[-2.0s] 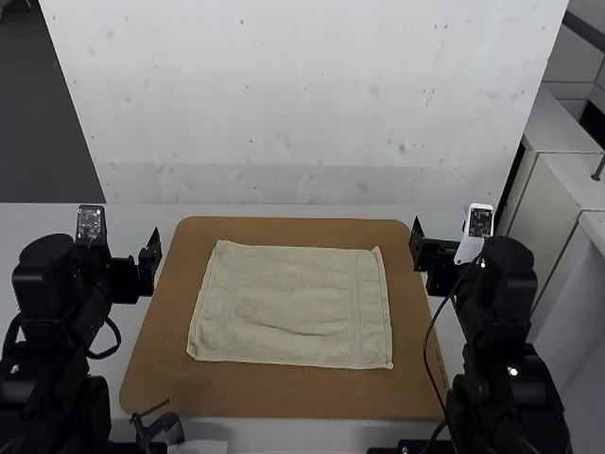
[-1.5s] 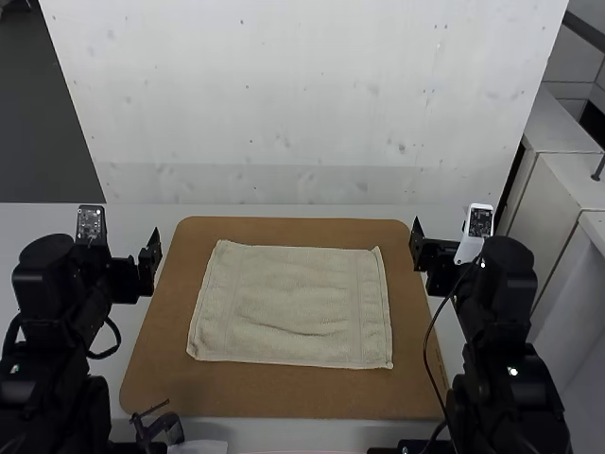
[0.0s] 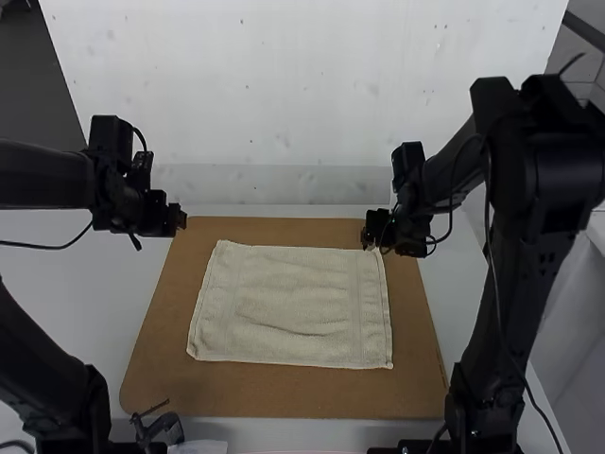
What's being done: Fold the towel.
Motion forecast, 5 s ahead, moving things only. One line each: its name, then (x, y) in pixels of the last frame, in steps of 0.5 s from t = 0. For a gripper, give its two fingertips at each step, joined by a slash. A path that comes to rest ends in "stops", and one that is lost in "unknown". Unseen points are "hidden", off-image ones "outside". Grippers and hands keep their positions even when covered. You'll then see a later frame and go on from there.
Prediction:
beige towel: (293, 305) (293, 305) (293, 305) (293, 305) (293, 302) (295, 282) (297, 254) (296, 271) (296, 285) (296, 292) (295, 295)
left gripper: (183, 228)/(186, 226) (194, 241)/(197, 240) (204, 247)/(208, 246) (216, 249)/(219, 249) (221, 245)/(223, 245) (219, 219)/(221, 219) (210, 202)/(213, 201) (205, 235)/(208, 234) (204, 270)/(207, 269) (204, 284)/(206, 283) (206, 276)/(211, 276)
right gripper: (364, 250)/(379, 249) (369, 254)/(376, 253) (371, 255)/(374, 254) (371, 255)/(374, 254) (371, 251)/(374, 250) (371, 227)/(375, 226) (373, 200)/(377, 199) (379, 238)/(383, 237) (385, 260)/(388, 259) (381, 270)/(384, 269) (373, 272)/(381, 273)

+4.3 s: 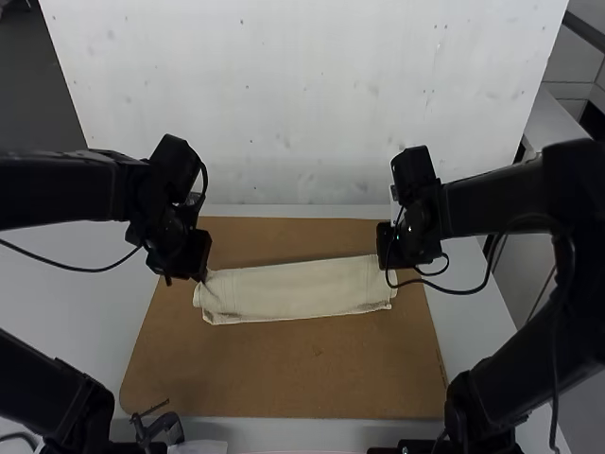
beige towel: (296, 290) (295, 295) (295, 295) (295, 297) (323, 293) (354, 288) (383, 284) (361, 284) (350, 283) (343, 281) (342, 281)
left gripper: (203, 283)/(206, 282) (204, 286)/(207, 285) (208, 261)/(216, 264) (192, 210)/(197, 209) (188, 217)/(192, 216) (185, 225)/(189, 223) (185, 235)/(189, 233) (183, 241)/(187, 239) (182, 238)/(185, 236) stops
right gripper: (383, 266)/(387, 265) (377, 276)/(381, 275) (368, 267)/(382, 270) (372, 288)/(388, 286) (402, 282)/(411, 281) (434, 275)/(438, 274) (451, 264)/(455, 263) (367, 269)/(371, 269) (330, 266)/(334, 265) (309, 264)/(313, 263) (306, 270)/(309, 269)

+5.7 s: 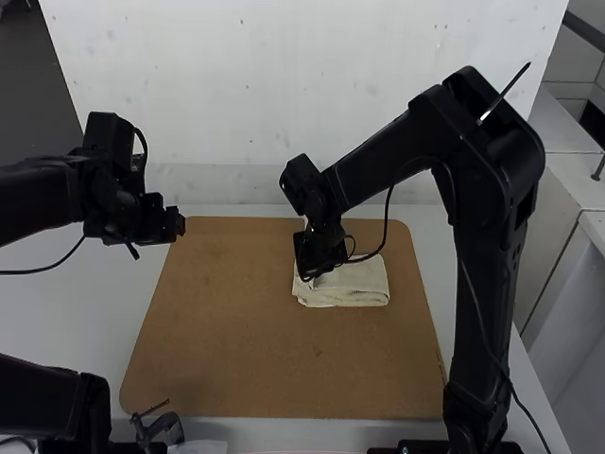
left gripper: (180, 236)/(183, 234) (179, 238)/(183, 236) (179, 233)/(183, 231) (180, 227)/(184, 225) (175, 217)/(179, 215) (153, 191)/(156, 191) (136, 175)/(139, 176) (127, 175)/(129, 176) (139, 196)/(140, 197) (149, 212)/(150, 212) (150, 214)/(151, 215)
right gripper: (306, 280)/(310, 279) (297, 266)/(307, 264) (337, 218)/(344, 217) (400, 207)/(404, 205) (429, 205)/(431, 204) (433, 209)/(435, 208) (435, 209)/(437, 208) (434, 203)/(436, 202) (432, 200)/(434, 199) (427, 203)/(429, 203) (423, 210)/(424, 210)

